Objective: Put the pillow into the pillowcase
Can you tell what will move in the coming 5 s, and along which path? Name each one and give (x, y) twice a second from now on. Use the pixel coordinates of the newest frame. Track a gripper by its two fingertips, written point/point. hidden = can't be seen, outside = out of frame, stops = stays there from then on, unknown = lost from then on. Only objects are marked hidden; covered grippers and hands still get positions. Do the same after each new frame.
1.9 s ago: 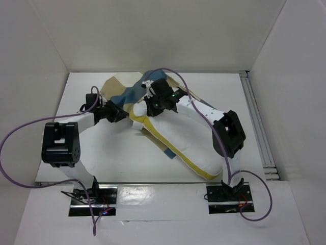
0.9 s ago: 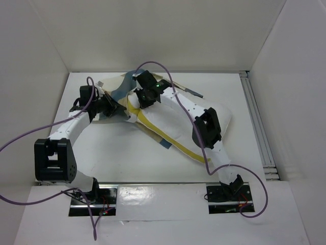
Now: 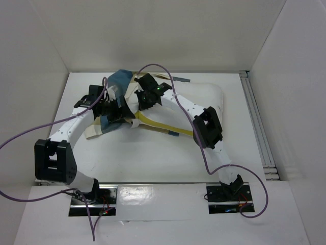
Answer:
robot's left gripper: (125, 121)/(134, 117) (118, 109)/(128, 104) (123, 109)/(123, 109) (130, 105)/(130, 105) (125, 104)/(130, 102) (118, 111)/(124, 107) (121, 106)/(121, 106) (125, 103)/(125, 103) (125, 106)/(125, 106) (127, 109)/(129, 109) (130, 108)/(130, 108)
robot's right gripper: (141, 109)/(141, 109) (140, 111)/(140, 111) (140, 111)/(140, 111) (137, 106)/(137, 106) (135, 107)/(135, 107) (135, 108)/(135, 108) (135, 108)/(135, 108) (135, 106)/(135, 106) (135, 110)/(135, 110) stops

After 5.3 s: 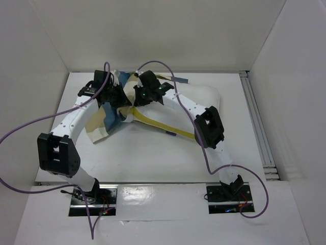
white pillow with yellow edge: (175, 108) (177, 107) (180, 105) (181, 105) (182, 107) (180, 108) (180, 108) (171, 109) (163, 115) (160, 127) (159, 132)
blue, tan and cream pillowcase: (125, 104) (128, 104) (132, 101) (134, 98) (134, 98) (134, 99) (134, 98) (130, 97) (133, 95) (147, 91) (151, 89)
robot's left gripper: (132, 105)/(132, 105) (132, 113)/(132, 113) (137, 110)/(137, 110) (138, 110)/(138, 110) (137, 114)/(144, 113) (133, 91)/(144, 89) (137, 96)/(147, 96) (148, 96)/(148, 96) (162, 90)/(162, 90) (157, 95)/(163, 94) (158, 98)/(158, 98)
robot's right gripper: (136, 105)/(136, 105) (137, 106)/(137, 106) (142, 94)/(142, 94) (140, 95)/(140, 95) (142, 97)/(153, 98) (202, 86)/(217, 92) (209, 106)/(223, 114) (200, 109)/(200, 109) (177, 101)/(177, 101) (151, 153)/(163, 151) (176, 109)/(176, 109)

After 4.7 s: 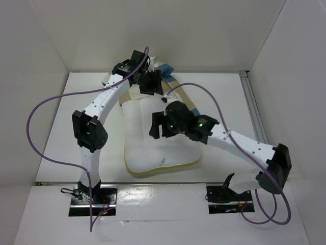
white pillow with yellow edge: (159, 132) (159, 132) (159, 132) (162, 131) (169, 128) (174, 125) (184, 117) stops
blue, tan and cream pillowcase: (152, 89) (151, 89) (151, 88) (154, 87) (159, 86) (162, 85) (155, 85) (157, 89) stops
robot's left gripper: (155, 94)/(163, 94) (150, 102)/(156, 102) (113, 116)/(120, 111) (128, 122)/(133, 117) (140, 115)/(147, 109) (116, 125)/(123, 118) (128, 126)/(135, 120) (145, 120)/(152, 115) (153, 111)/(153, 111) (150, 116)/(153, 114) (151, 112)/(155, 108)
robot's right gripper: (150, 133)/(163, 130) (177, 111)/(185, 111) (168, 103)/(184, 102) (168, 110)/(183, 109) (156, 114)/(172, 111) (144, 119)/(151, 116) (163, 98)/(163, 98) (160, 100)/(160, 100) stops

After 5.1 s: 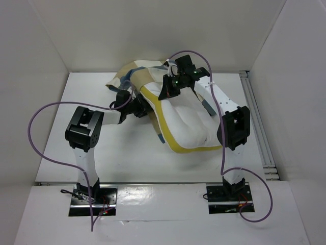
white pillow with yellow edge: (184, 115) (178, 110) (171, 110) (167, 104) (166, 115) (174, 90) (160, 124) (158, 130) (138, 144) (123, 149) (123, 149)
blue, tan and cream pillowcase: (157, 89) (152, 91) (139, 95) (143, 89) (123, 101) (137, 82) (121, 100) (118, 100) (117, 96) (115, 101) (115, 101)
robot's left gripper: (152, 112)/(155, 109) (156, 105)/(156, 105) (144, 110)/(144, 110) (144, 93)/(144, 93) (138, 114)/(138, 114) (145, 91)/(145, 91) (132, 127)/(133, 125) (117, 117)/(118, 116) (134, 123)/(138, 120) (127, 120)/(137, 117) (127, 122)/(137, 119)
robot's right gripper: (159, 99)/(159, 99) (159, 81)/(159, 81) (147, 94)/(147, 94) (152, 72)/(152, 72) (141, 101)/(141, 101) (159, 67)/(159, 67) (127, 117)/(137, 112) (168, 99)/(171, 99) (172, 135)/(172, 135) (151, 117)/(167, 114) (146, 118)/(157, 114)

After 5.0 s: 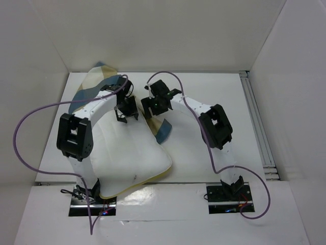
white pillow with yellow edge: (123, 149) (129, 146) (120, 131) (124, 112) (140, 118) (139, 118) (138, 120) (178, 126) (184, 127) (192, 122) (196, 123)
blue, tan and cream pillowcase: (115, 101) (120, 100) (143, 101) (174, 112) (191, 105) (196, 107) (194, 106) (211, 95) (215, 94) (207, 97) (199, 100)
robot's left gripper: (127, 122)/(137, 119) (134, 115)/(134, 115) (134, 101)/(134, 101) (145, 102)/(145, 102) (149, 97)/(161, 92) (99, 101)/(110, 92) (85, 107)/(94, 97) (101, 107)/(109, 99) (110, 112)/(119, 105) (141, 117)/(149, 114) (151, 113)/(162, 113)
robot's right gripper: (146, 118)/(157, 114) (153, 117)/(153, 117) (150, 122)/(150, 122) (150, 154)/(150, 154) (168, 132)/(182, 129) (141, 109)/(158, 105) (128, 128)/(128, 128) (170, 120)/(187, 115) (167, 109)/(168, 109) (184, 94)/(184, 94) (181, 103)/(181, 103)

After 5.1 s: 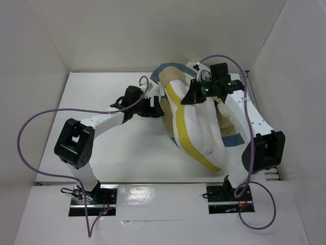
white pillow with yellow edge: (196, 124) (196, 124) (186, 112) (175, 111) (179, 109) (171, 122) (159, 133) (151, 137) (114, 145) (116, 136) (120, 120)
blue, tan and cream pillowcase: (198, 101) (198, 101) (171, 91) (143, 93) (147, 100) (137, 96) (136, 96) (145, 99) (130, 107) (136, 108) (146, 108)
robot's left gripper: (152, 113)/(164, 114) (171, 114)/(171, 114) (172, 75)/(172, 75) (152, 134)/(152, 134) (156, 104)/(156, 104) (142, 122)/(142, 119) (131, 106)/(133, 105) (143, 114)/(148, 113) (131, 124)/(146, 125) (127, 133)/(136, 134) (137, 109)/(137, 109)
robot's right gripper: (181, 103)/(181, 103) (182, 103)/(182, 103) (181, 56)/(181, 56) (150, 121)/(150, 121) (165, 68)/(165, 68) (135, 117)/(139, 116) (162, 99)/(171, 99) (174, 132)/(177, 133) (161, 125)/(175, 126) (150, 135)/(160, 135) (150, 121)/(150, 121)

